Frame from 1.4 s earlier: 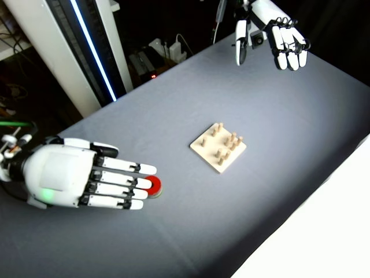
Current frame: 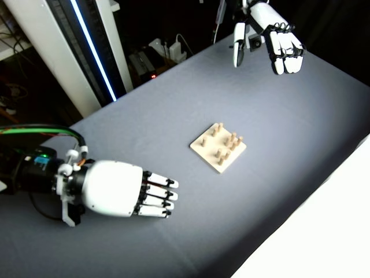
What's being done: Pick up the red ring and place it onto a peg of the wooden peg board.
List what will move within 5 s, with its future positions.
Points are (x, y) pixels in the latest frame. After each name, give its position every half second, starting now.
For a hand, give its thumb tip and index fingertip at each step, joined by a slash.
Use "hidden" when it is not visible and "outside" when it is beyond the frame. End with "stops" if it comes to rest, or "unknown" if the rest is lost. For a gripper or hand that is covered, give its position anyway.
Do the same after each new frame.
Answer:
red ring: (152, 187) hidden hidden hidden hidden hidden hidden hidden hidden hidden (206, 141)
left robot hand: (140, 179)/(177, 185) (143, 181)/(169, 186) (153, 174)/(174, 175) (177, 150)/(197, 149) (196, 132)/(215, 128) (198, 136)/(217, 132) (199, 138)/(218, 133) (200, 138)/(218, 134) (199, 136)/(222, 129) (198, 134)/(230, 128) (171, 138)/(212, 141)
right robot hand: (236, 66)/(280, 74) (236, 67)/(279, 74) (236, 67)/(279, 74) (238, 66)/(281, 72) (239, 65)/(283, 71) (239, 65)/(282, 72) (239, 65)/(282, 72) (239, 65)/(282, 72) (239, 65)/(281, 72) (238, 65)/(281, 73) (236, 61)/(282, 66)

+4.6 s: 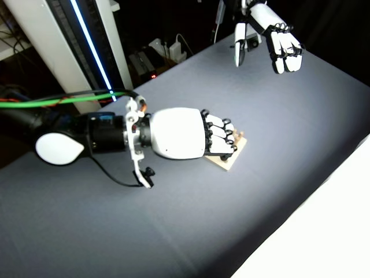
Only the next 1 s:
left robot hand: (198, 133)/(231, 127) (164, 140)/(208, 144) (118, 105)/(169, 98)
right robot hand: (238, 65)/(280, 73) (236, 60)/(283, 65) (224, 28)/(300, 32)

